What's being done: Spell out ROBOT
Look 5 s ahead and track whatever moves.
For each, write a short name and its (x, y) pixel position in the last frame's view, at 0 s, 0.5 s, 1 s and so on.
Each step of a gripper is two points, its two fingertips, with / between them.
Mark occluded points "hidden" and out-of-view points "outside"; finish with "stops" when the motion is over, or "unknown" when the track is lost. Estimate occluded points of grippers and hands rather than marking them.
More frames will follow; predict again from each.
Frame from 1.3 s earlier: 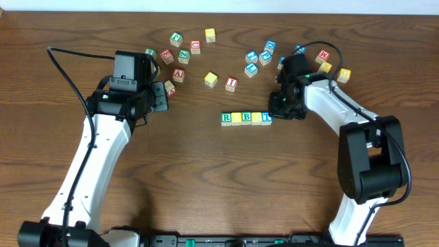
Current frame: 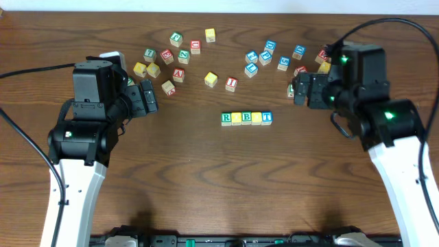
robot's left gripper: (113, 92)/(150, 87) (113, 92)/(150, 87) (113, 92)/(150, 87) (113, 93)/(150, 87) (113, 93)/(150, 87) (113, 93)/(150, 87) (113, 93)/(150, 87) (113, 96)/(151, 90) (97, 92)/(137, 85) (91, 132)/(129, 125) (98, 140)/(135, 135)
robot's right gripper: (295, 81)/(333, 82) (299, 87)/(338, 88) (298, 82)/(337, 82) (314, 95)/(353, 95) (315, 133)/(352, 133) (312, 140)/(348, 139) stops

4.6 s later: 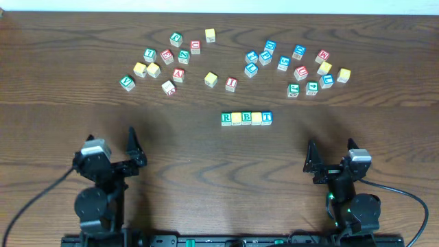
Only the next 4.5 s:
robot's left gripper: (93, 136)/(130, 128) (98, 140)/(135, 135) (100, 143)/(137, 138) stops

